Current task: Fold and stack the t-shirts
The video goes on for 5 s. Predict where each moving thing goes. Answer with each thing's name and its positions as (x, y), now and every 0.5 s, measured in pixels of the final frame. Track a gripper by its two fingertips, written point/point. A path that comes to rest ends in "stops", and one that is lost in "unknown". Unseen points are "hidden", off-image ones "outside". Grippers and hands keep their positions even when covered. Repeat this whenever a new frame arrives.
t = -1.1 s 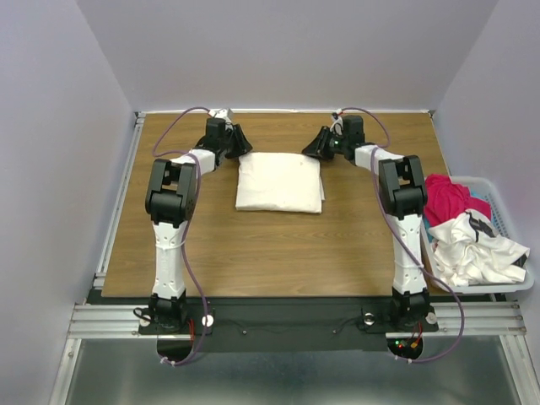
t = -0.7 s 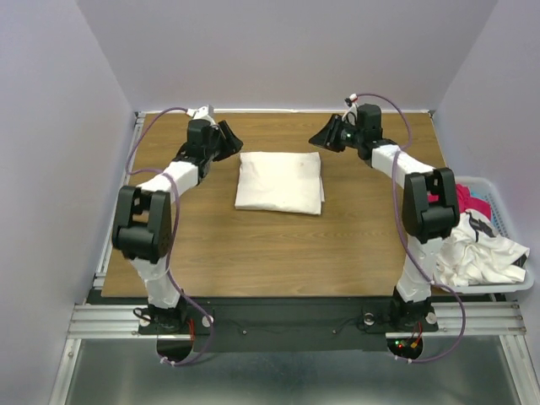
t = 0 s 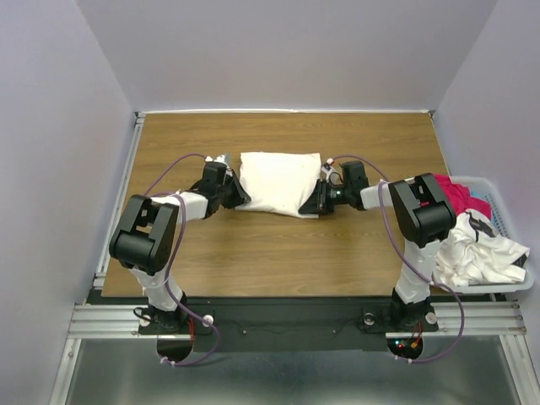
folded white t-shirt: (279, 184) (276, 191) (272, 194) (271, 193) (271, 193) (271, 193) (242, 186) (211, 177) (181, 169) (158, 163) (158, 163)
robot's left gripper: (249, 199)/(250, 199) (237, 219)/(240, 217) (237, 170)/(240, 169) (235, 174)/(237, 174) (217, 166)/(235, 159) (217, 202)/(237, 198) (235, 195)/(239, 195) (203, 179)/(203, 179) (147, 165)/(147, 165) (116, 154)/(128, 155) (132, 135)/(153, 131)
robot's right gripper: (300, 212)/(301, 213) (309, 223)/(309, 223) (295, 157)/(296, 157) (296, 168)/(296, 169) (311, 163)/(320, 166) (329, 188)/(346, 191) (333, 198)/(350, 201) (334, 201)/(352, 204) (337, 197)/(355, 201) (338, 196)/(356, 201) (352, 184)/(373, 189)

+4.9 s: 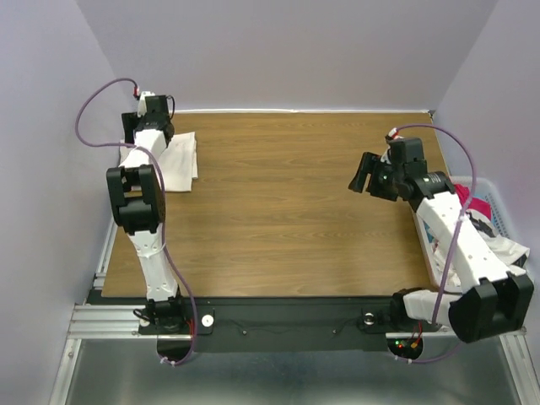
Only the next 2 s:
robot's left gripper: (128, 143)/(148, 140) (115, 143)/(145, 128) (89, 238)/(118, 218) (91, 258)/(117, 238) (95, 257)/(119, 237)
robot's right gripper: (349, 186)/(369, 192) (384, 174)/(415, 182) (434, 197)/(467, 206) (439, 205)/(472, 214) (439, 207)/(472, 215)

